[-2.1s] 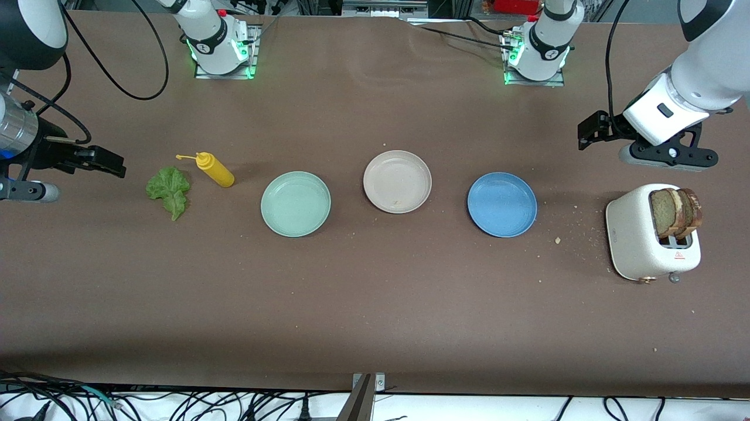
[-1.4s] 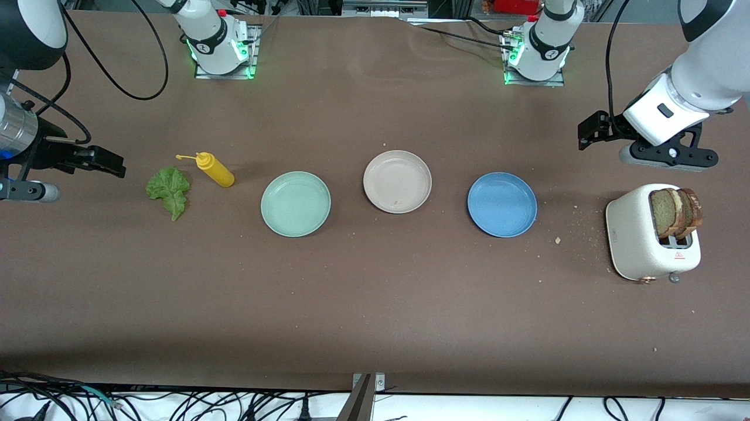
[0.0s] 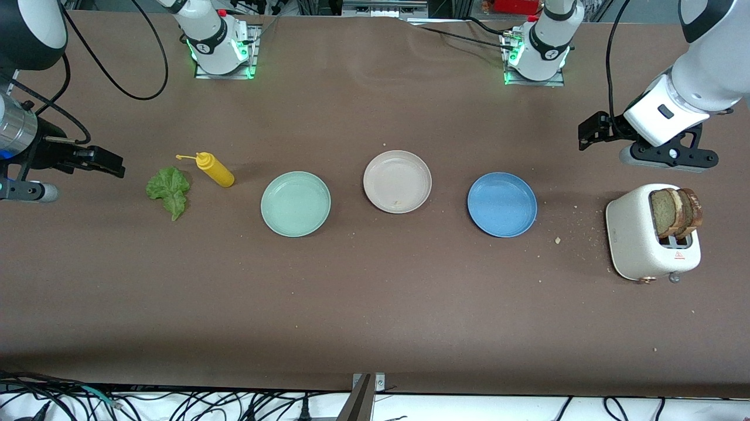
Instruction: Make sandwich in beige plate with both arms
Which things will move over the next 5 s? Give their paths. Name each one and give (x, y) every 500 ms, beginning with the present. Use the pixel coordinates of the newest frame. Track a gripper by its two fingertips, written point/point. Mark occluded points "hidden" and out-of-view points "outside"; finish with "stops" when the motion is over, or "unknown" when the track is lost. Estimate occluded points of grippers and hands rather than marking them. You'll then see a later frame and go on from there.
robot's left gripper: (582, 145)/(627, 151) (582, 145)/(627, 151) (583, 145)/(628, 151) (583, 145)/(627, 151) (583, 146)/(628, 151) (588, 146)/(632, 151) (598, 149)/(643, 152) (645, 177)/(691, 183) (651, 205)/(693, 212) (646, 208)/(686, 214) (650, 206)/(680, 210)

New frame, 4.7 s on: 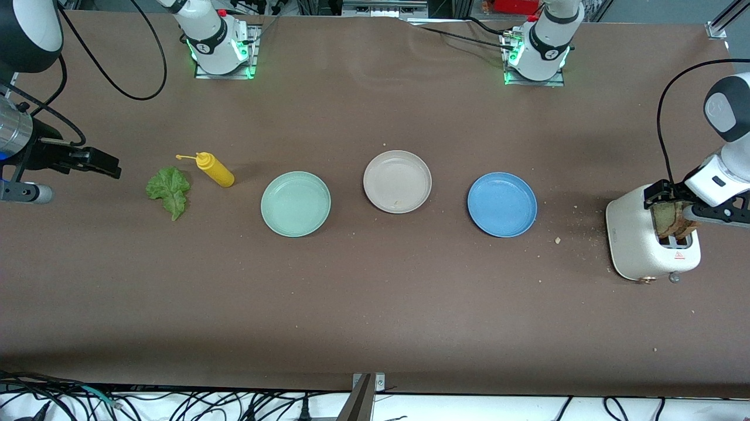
brown bread slice: (668, 213) (668, 213) (674, 213) (643, 188) (537, 158) (448, 160) (390, 168) (388, 175) (396, 183) stops
robot's left gripper: (647, 206)/(686, 211) (659, 206)/(676, 208) (685, 205)/(689, 205) (673, 177)/(677, 178) (549, 151)/(551, 153) (453, 146)/(455, 148) (395, 167)/(397, 169) (404, 178)/(405, 179) (413, 183)/(418, 192) (424, 186)/(435, 206) (461, 202)/(480, 225)
robot's right gripper: (70, 170)/(116, 174) (70, 170)/(115, 174) (70, 170)/(115, 175) (67, 169)/(112, 175) (67, 169)/(113, 175) (66, 169)/(111, 175) (71, 171)/(116, 172) (86, 175)/(124, 163) (118, 180)/(137, 152) (150, 179)/(156, 145) (171, 176)/(172, 144)

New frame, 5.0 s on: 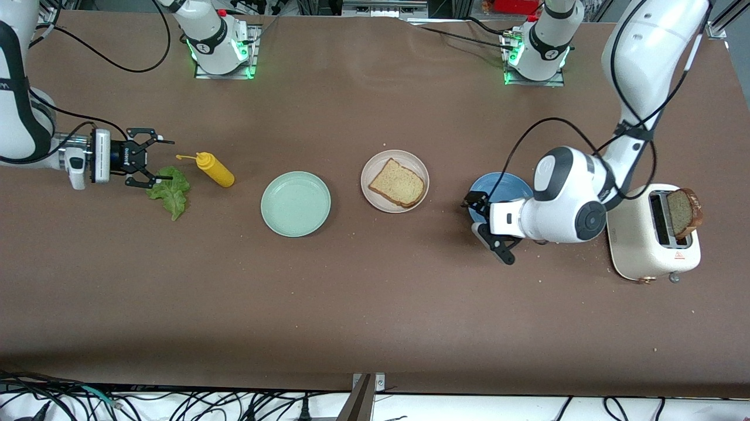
yellow mustard bottle: (213, 170) (214, 170) (214, 170) (216, 169) (220, 168) (220, 168) (220, 168) (221, 181) (228, 195) (253, 205) (295, 198)
robot's left gripper: (464, 204)/(484, 226) (535, 206)/(572, 223) (592, 184)/(637, 193) (596, 168)/(642, 174) stops
robot's right gripper: (173, 176)/(174, 144) (193, 174)/(195, 143) (208, 174)/(209, 144) (213, 175)/(214, 148) (217, 175)/(218, 150) (212, 182)/(213, 155) (224, 182)/(224, 157) (227, 180)/(228, 174) (227, 198)/(228, 196) (247, 206)/(247, 204) (274, 198)/(275, 196)

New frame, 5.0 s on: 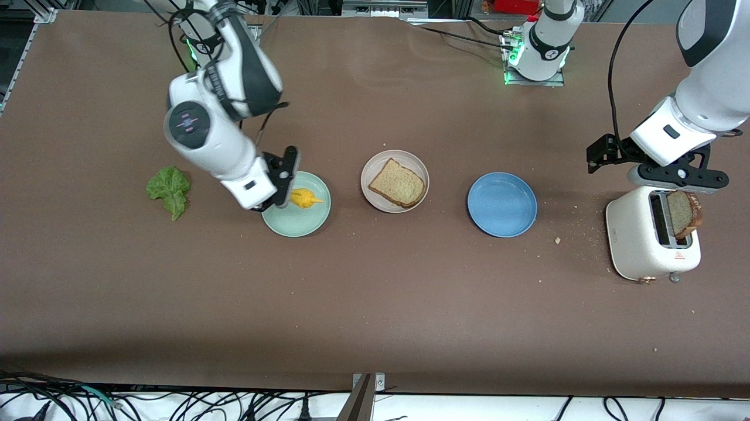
yellow mustard bottle: (299, 198) (323, 178) (335, 174) (341, 170) (346, 174) (328, 188) (275, 203) (247, 196) (223, 187) (209, 180) (214, 183)
robot's left gripper: (591, 168)/(637, 175) (599, 168)/(646, 174) (604, 164)/(652, 170) (596, 158)/(644, 165) (591, 150)/(639, 158) (582, 148)/(631, 157) (589, 149)/(637, 158) stops
robot's right gripper: (277, 196)/(277, 195) (314, 178)/(314, 176) (327, 174)/(328, 173) (333, 169)/(333, 168) (340, 172)/(340, 171) (320, 188)/(320, 187) (252, 200)/(253, 198) (212, 198)/(213, 196) (202, 181)/(202, 179) (215, 181)/(214, 179) (217, 184)/(217, 182)

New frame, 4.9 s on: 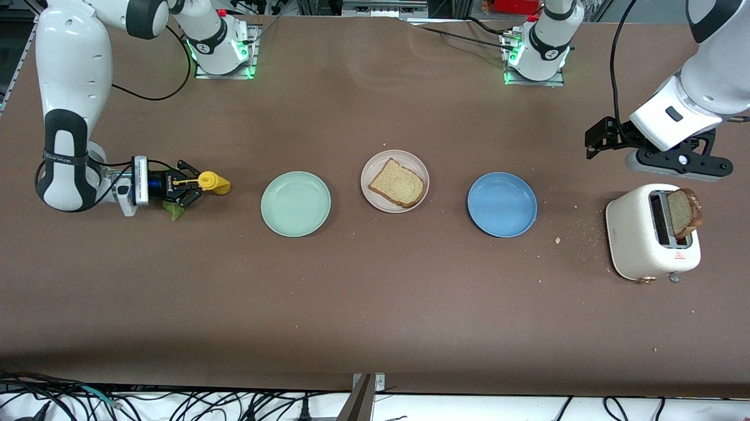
robot's left gripper: (590, 154)/(638, 162) (594, 155)/(642, 162) (597, 156)/(645, 162) (604, 156)/(652, 162) (605, 154)/(653, 160) (612, 155)/(661, 160) (615, 156)/(663, 161) (619, 157)/(667, 161) (661, 177)/(704, 176) (681, 211)/(724, 211) (682, 215)/(721, 215)
robot's right gripper: (218, 183)/(218, 181) (220, 184)/(220, 182) (220, 189)/(219, 183) (214, 200)/(213, 173) (191, 200)/(188, 170) (147, 206)/(139, 173) (135, 201)/(127, 170) (117, 198)/(126, 177) (80, 177)/(121, 167) (78, 186)/(124, 184) (87, 185)/(132, 183)

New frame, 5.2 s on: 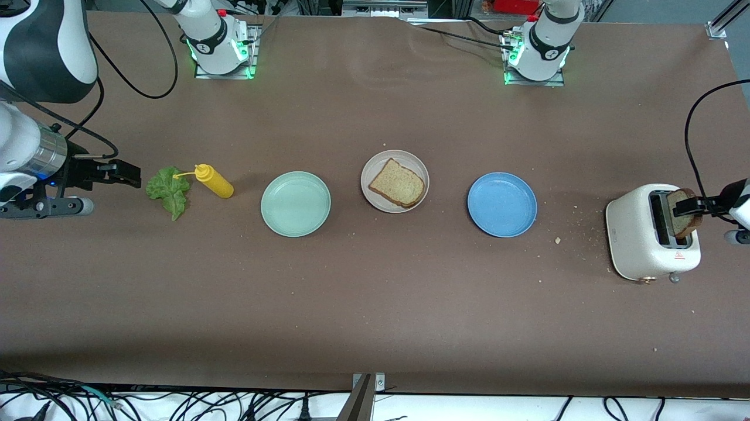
brown bread slice: (684, 213) (684, 213) (686, 213) (687, 213) (687, 213) (687, 213) (688, 213) (697, 214) (705, 214) (716, 209) (700, 196)
green lettuce leaf: (169, 191) (169, 191) (169, 191) (169, 191) (169, 191) (169, 191) (169, 191) (167, 191) (163, 191) (145, 195) (107, 189)
robot's left gripper: (675, 212)/(711, 212) (678, 208)/(698, 208) (685, 208)/(689, 208) (687, 208)/(690, 208) (687, 208)/(691, 208) (687, 208)/(691, 208) (687, 208)/(691, 208) (699, 207)/(702, 207) (715, 204)/(719, 204) (725, 197)/(729, 197) (706, 184)/(710, 184)
robot's right gripper: (92, 186)/(136, 184) (94, 186)/(138, 184) (94, 186)/(138, 184) (94, 186)/(138, 184) (85, 188)/(131, 187) (93, 191)/(132, 193) (129, 179)/(162, 182) (140, 187)/(171, 190) (148, 190)/(166, 191) (146, 195)/(149, 195) (104, 187)/(107, 187)

